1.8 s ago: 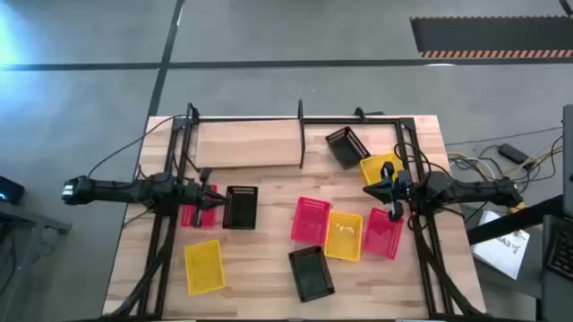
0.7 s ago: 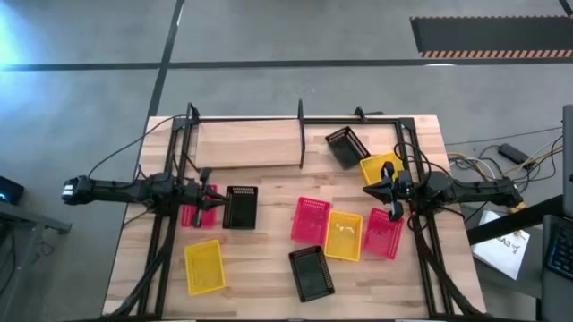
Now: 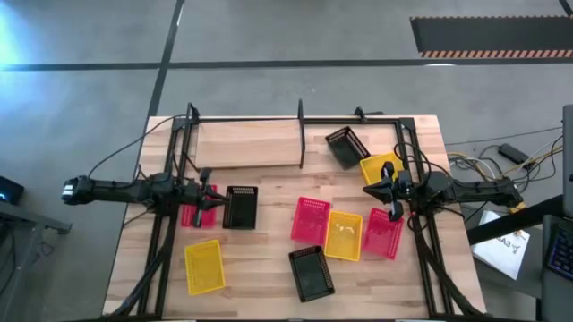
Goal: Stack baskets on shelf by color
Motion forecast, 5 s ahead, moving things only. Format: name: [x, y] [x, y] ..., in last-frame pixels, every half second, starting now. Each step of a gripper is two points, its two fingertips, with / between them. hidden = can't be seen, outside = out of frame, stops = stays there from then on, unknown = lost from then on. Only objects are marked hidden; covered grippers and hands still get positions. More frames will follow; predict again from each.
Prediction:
black plastic basket: [240, 207] [240, 207] [240, 207] [240, 207] [240, 207] [240, 207] [240, 207] [243, 200] [252, 186] [271, 157] [283, 140]
robot's left gripper: [231, 202]/[231, 203] [231, 202]/[231, 203] [222, 189]/[222, 190] [226, 163]/[226, 163] [245, 204]/[245, 205] [246, 217]/[245, 224] [241, 225]/[240, 235] [242, 218]/[241, 226] [260, 202]/[260, 202] [280, 158]/[280, 158] [283, 156]/[283, 156]

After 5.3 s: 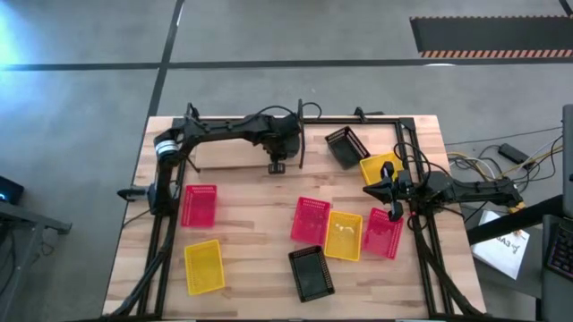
yellow plastic basket: [205, 267] [205, 267] [205, 267] [205, 267] [205, 266] [206, 265] [208, 265] [254, 223] [238, 160] [229, 146] [223, 143]
robot's left gripper: [284, 154]/[284, 156] [279, 148]/[280, 158] [248, 171]/[249, 182] [218, 242]/[219, 254] [211, 288]/[213, 300] [208, 287]/[211, 294] [218, 288]/[218, 288] [257, 230]/[257, 230] [240, 169]/[240, 169] [220, 156]/[220, 156] [215, 158]/[215, 158]

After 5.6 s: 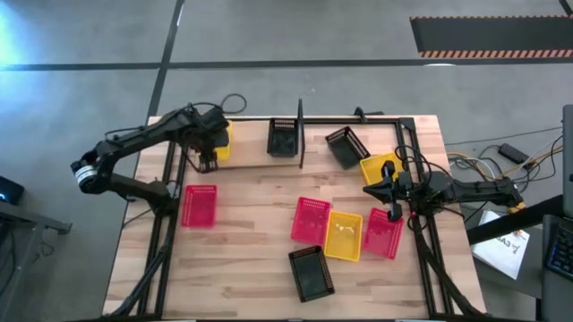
pink plastic basket: [311, 221] [311, 221] [311, 221] [311, 221] [311, 221] [310, 218] [310, 212] [303, 201] [274, 172] [248, 137] [252, 138]
robot's left gripper: [212, 147]/[214, 155] [221, 147]/[225, 154] [227, 173]/[230, 180] [261, 199]/[261, 208] [296, 233]/[291, 241] [302, 233]/[298, 242] [304, 233]/[303, 235] [297, 217]/[297, 217] [251, 191]/[251, 191] [240, 152]/[240, 152] [246, 154]/[246, 154]
robot's right gripper: [362, 190]/[362, 190] [370, 176]/[370, 176] [353, 177]/[353, 177] [334, 199]/[334, 194] [338, 204]/[339, 196] [344, 201]/[344, 192] [346, 201]/[347, 192] [349, 193]/[350, 184] [346, 183]/[348, 173] [342, 177]/[344, 170] [339, 178]/[341, 174]

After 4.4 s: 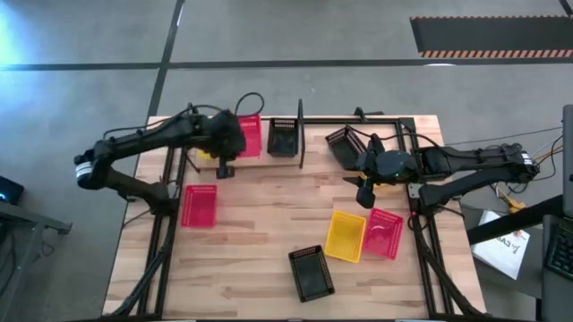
pink plastic basket: [383, 233] [383, 233] [383, 233] [383, 233] [383, 233] [383, 233] [383, 233] [383, 233] [383, 233] [382, 235] [330, 232]
robot's left gripper: [239, 154]/[239, 154] [245, 155]/[245, 155] [243, 145]/[243, 148] [250, 142]/[250, 150] [253, 149]/[253, 156] [252, 149]/[253, 156] [265, 175]/[268, 183] [280, 217]/[281, 225] [273, 237]/[273, 245] [268, 234]/[268, 244] [281, 232]/[277, 243]
robot's right gripper: [343, 177]/[344, 170] [340, 178]/[341, 173] [339, 178]/[340, 174] [339, 181]/[340, 177] [339, 181]/[340, 177] [344, 180]/[345, 177] [358, 204]/[358, 201] [381, 255]/[381, 251] [379, 264]/[380, 255] [381, 261]/[381, 261] [344, 262]/[344, 262]

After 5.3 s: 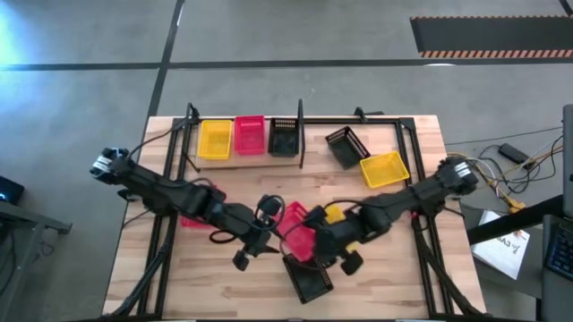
pink plastic basket: [298, 231] [286, 230] [276, 233] [264, 212] [249, 153] [247, 131] stops
robot's left gripper: [285, 241]/[281, 251] [276, 236]/[272, 245] [264, 250]/[264, 250] [262, 242]/[262, 242] [260, 146]/[260, 146] [261, 125]/[261, 125] [259, 131]/[259, 131] [260, 131]/[261, 131] [257, 128]/[265, 128] [259, 142]/[266, 147] [273, 217]/[278, 225]
robot's right gripper: [317, 248]/[317, 248] [303, 244]/[303, 244] [293, 247]/[291, 245] [307, 229]/[303, 215] [344, 213]/[345, 205] [359, 201]/[359, 196] [365, 199]/[365, 194] [367, 197]/[367, 193] [367, 197]/[367, 193] [364, 199]/[365, 195] [351, 216]/[352, 213]

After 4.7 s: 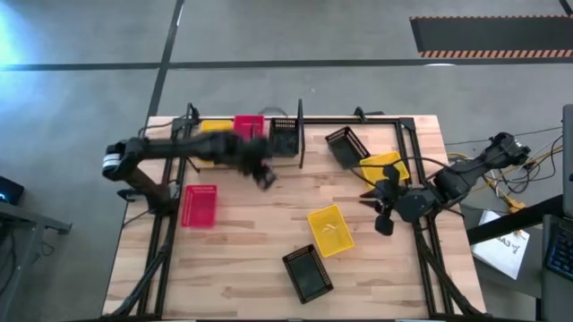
black plastic basket: [308, 274] [308, 274] [308, 274] [308, 274] [298, 253] [286, 225] [274, 149] [281, 135] stops
robot's left gripper: [260, 165]/[266, 171] [281, 241]/[284, 250] [296, 259]/[298, 268] [299, 246]/[304, 256] [296, 243]/[297, 247] [287, 208]/[287, 208] [277, 128]/[277, 128] [284, 111]/[284, 111] [285, 117]/[285, 117] [286, 112]/[286, 117] [283, 111]/[283, 118]
robot's right gripper: [359, 202]/[360, 199] [351, 222]/[351, 219] [350, 228]/[350, 225] [354, 227]/[353, 223] [356, 225]/[356, 221] [355, 212]/[355, 208] [352, 186]/[353, 183] [348, 180]/[350, 178] stops

